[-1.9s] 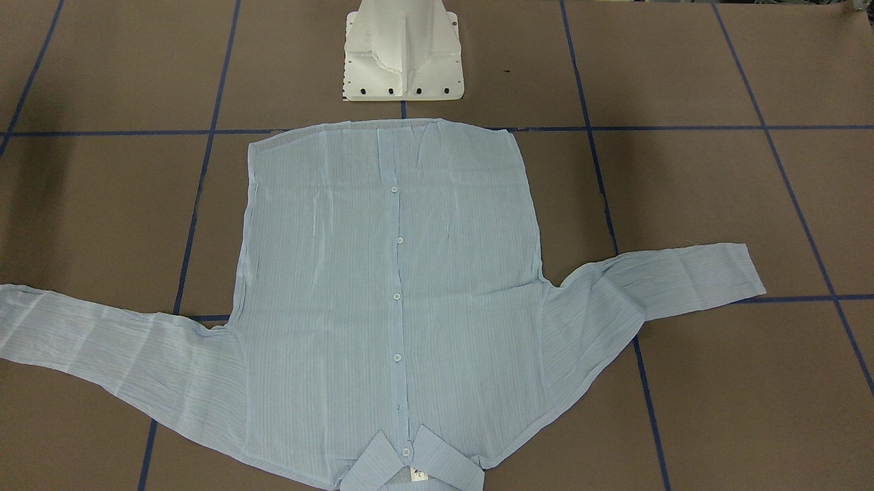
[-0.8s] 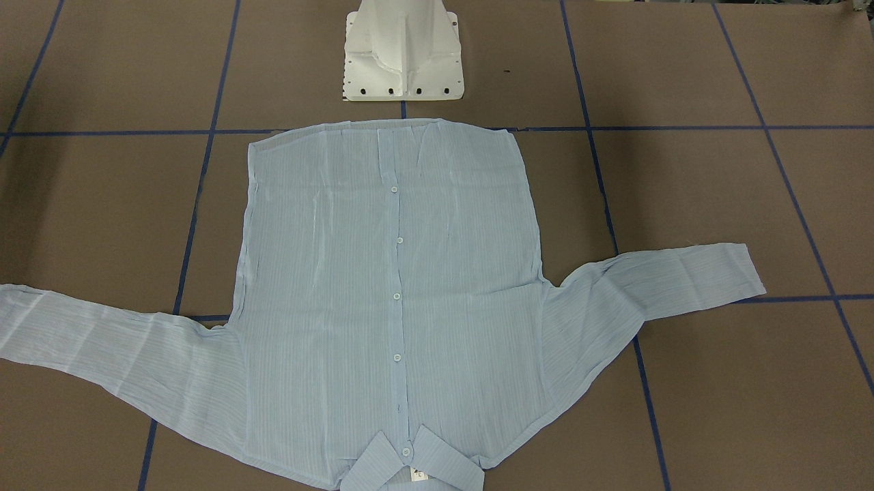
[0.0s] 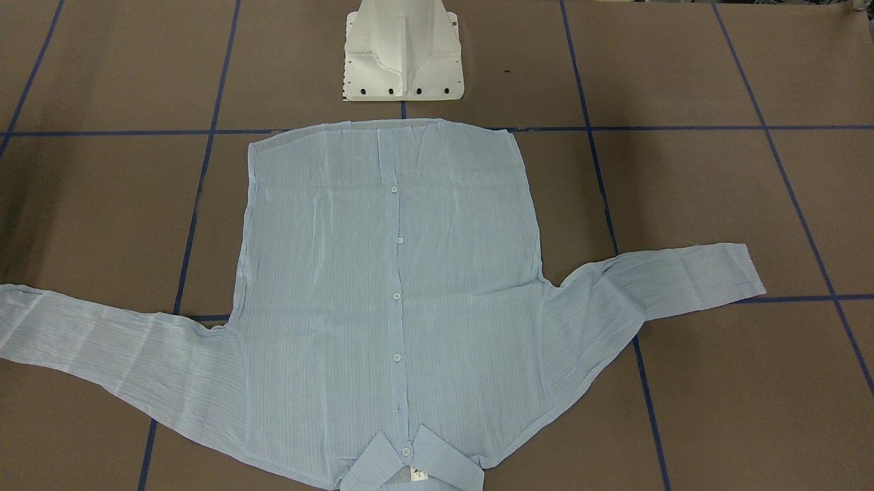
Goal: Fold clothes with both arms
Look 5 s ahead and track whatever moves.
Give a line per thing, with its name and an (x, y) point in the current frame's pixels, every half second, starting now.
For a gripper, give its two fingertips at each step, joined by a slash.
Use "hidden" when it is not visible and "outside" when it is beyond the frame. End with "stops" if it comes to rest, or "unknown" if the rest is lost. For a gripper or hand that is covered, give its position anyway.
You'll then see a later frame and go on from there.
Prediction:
light blue button-up shirt: (382, 308) (382, 308) (382, 308) (382, 308) (382, 308) (382, 308) (384, 308) (396, 308) (407, 307) (410, 305) (413, 303)
robot's left gripper: outside outside outside outside outside outside outside outside outside outside outside/(872, 158)
robot's right gripper: outside outside outside outside outside outside (15, 347)/(14, 347) (193, 331)/(193, 331) (347, 342)/(346, 342) (448, 340)/(447, 340) (473, 334)/(471, 333)

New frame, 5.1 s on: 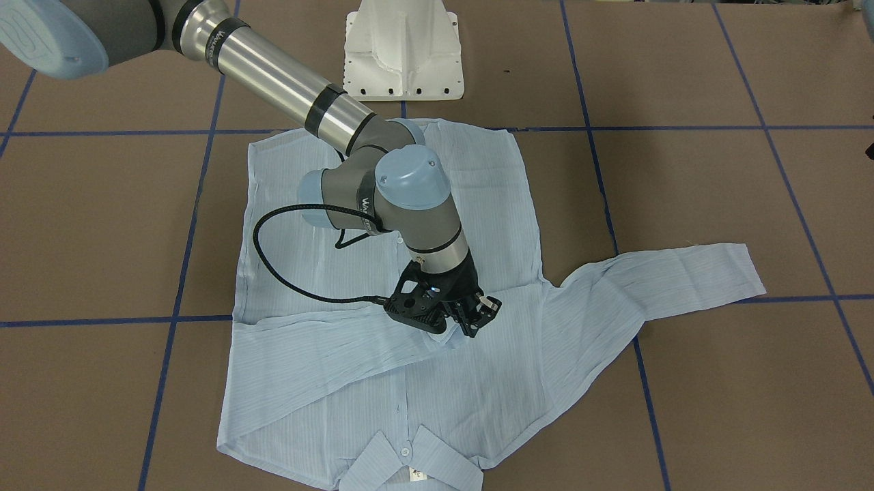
light blue button-up shirt: (414, 303) (414, 303) (414, 303) (414, 303) (414, 303) (414, 303) (412, 303) (406, 304) (394, 305) stops
robot's left gripper: outside/(871, 159) outside/(831, 176) (832, 242)/(784, 227) (773, 260)/(732, 252) (771, 253)/(735, 249) (749, 250)/(718, 246) (722, 248)/(720, 247) (614, 249)/(612, 248) (439, 254)/(437, 254) (361, 255)/(359, 255) (363, 240)/(361, 240)
robot's right gripper: (476, 333)/(472, 332) (516, 320)/(482, 309) (507, 300)/(461, 285) (434, 287)/(391, 271) (423, 282)/(380, 268) (421, 282)/(378, 267) (420, 281)/(377, 267) (379, 272)/(337, 260) (327, 272)/(286, 261) (310, 275)/(269, 263) (305, 274)/(264, 263)

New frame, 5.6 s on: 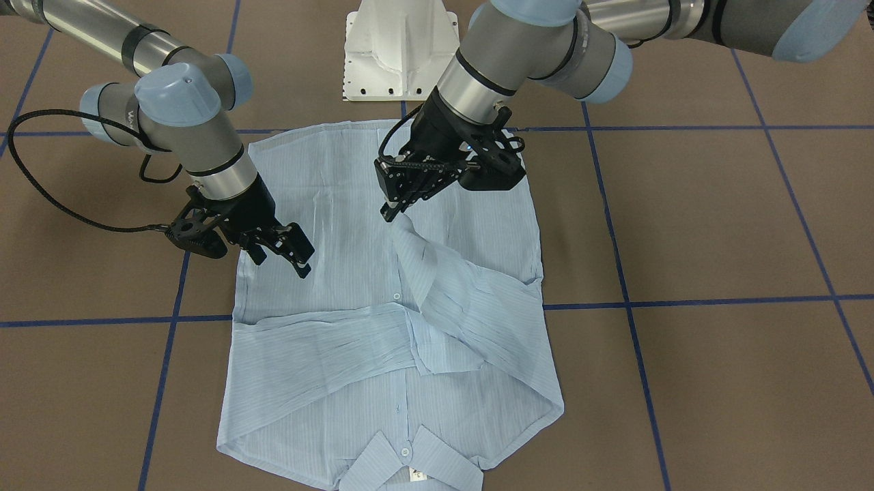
robot's left gripper: (390, 217)/(387, 217) (402, 208)/(400, 208) (384, 217)/(382, 217) (335, 207)/(333, 207) (310, 226)/(306, 227) (336, 205)/(290, 206) (425, 165)/(378, 155) (470, 164)/(423, 152) (474, 158)/(427, 144) stops
robot's right gripper: (305, 275)/(264, 263) (305, 274)/(264, 263) (301, 275)/(261, 263) (251, 262)/(210, 251) (205, 251)/(162, 242) (213, 245)/(171, 236) (259, 199)/(222, 188) (276, 157)/(245, 143) (269, 152)/(245, 138) (265, 153)/(249, 143) (257, 149)/(256, 149)

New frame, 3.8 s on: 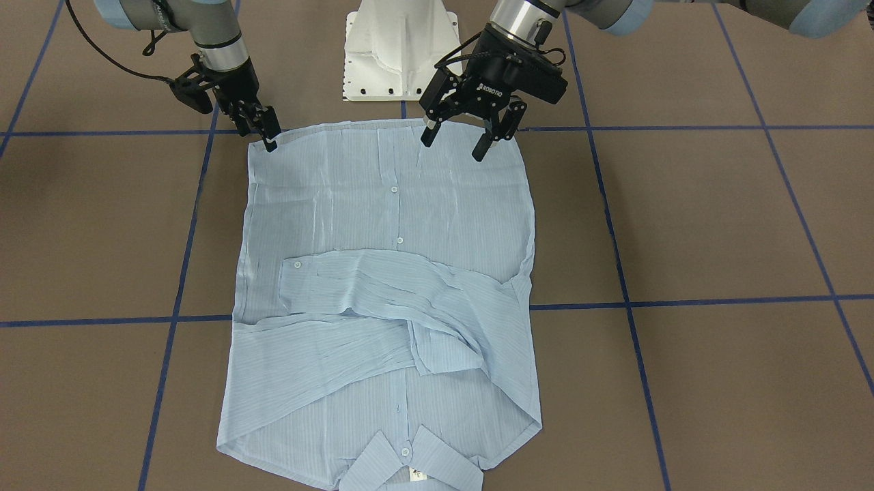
robot's left gripper: (474, 160)/(427, 145) (474, 157)/(427, 141) (475, 158)/(429, 143) (485, 162)/(440, 155) (518, 151)/(482, 155) (521, 139)/(498, 145) (511, 131)/(496, 135) (512, 131)/(496, 135) (512, 133)/(499, 137) (504, 134)/(504, 134) (501, 113)/(501, 113)
robot's right gripper: (273, 151)/(247, 137) (267, 153)/(245, 140) (258, 150)/(255, 148) (259, 145)/(259, 145) (259, 138)/(259, 138) (258, 138)/(258, 138) (258, 138)/(258, 138) (257, 138)/(257, 138) (255, 138)/(255, 138) (254, 138)/(254, 138) (246, 121)/(246, 121)

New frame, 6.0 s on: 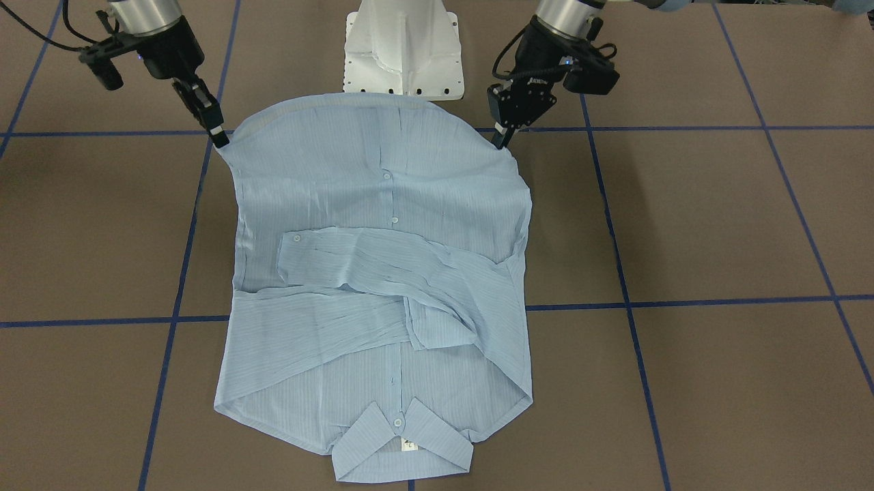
light blue button-up shirt: (378, 281) (378, 316) (378, 339) (379, 343) (380, 346) (380, 346) (380, 346) (380, 346) (380, 346) (380, 346) (370, 326)
robot's left gripper: (499, 149)/(499, 149) (531, 247)/(531, 247) (534, 330)/(534, 330) (534, 375)/(534, 375) (536, 393)/(536, 393) (564, 384)/(538, 392) (573, 372)/(538, 383) (571, 372)/(537, 382) (571, 371)/(536, 381) (576, 369)/(541, 379) (572, 364)/(537, 373)
robot's right gripper: (223, 149)/(223, 149) (204, 242)/(204, 242) (199, 331)/(198, 331) (200, 387)/(199, 387) (200, 396)/(200, 395) (219, 402)/(196, 378) (230, 307)/(200, 281) (248, 278)/(224, 252) (251, 273)/(237, 256) (245, 261)/(245, 261) (247, 212)/(247, 212)

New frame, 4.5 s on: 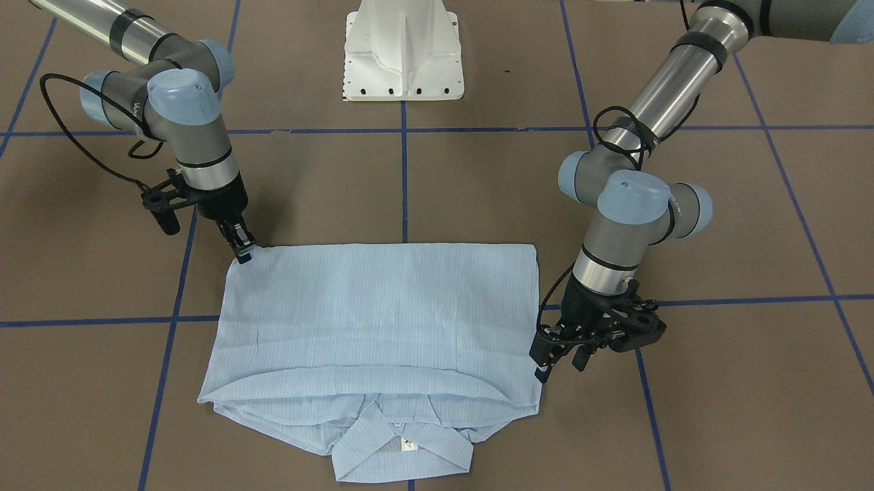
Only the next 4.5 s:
light blue button-up shirt: (380, 346) (370, 325) (338, 240) (331, 215) (331, 207) (330, 199) (330, 199) (330, 199) (352, 227) (376, 259)
robot's left gripper: (576, 369)/(541, 379) (572, 364)/(537, 373) (558, 330)/(525, 337) (531, 253)/(502, 256) (501, 204)/(473, 209) (477, 193)/(450, 198) (469, 190)/(445, 195) (463, 196)/(451, 198) (467, 222)/(467, 222) (482, 321)/(482, 321)
robot's right gripper: (245, 261)/(245, 261) (248, 209)/(248, 209) (281, 91)/(281, 91) (298, 46)/(283, 34) (296, 82)/(268, 54) (282, 133)/(255, 104) (277, 146)/(250, 116) stops

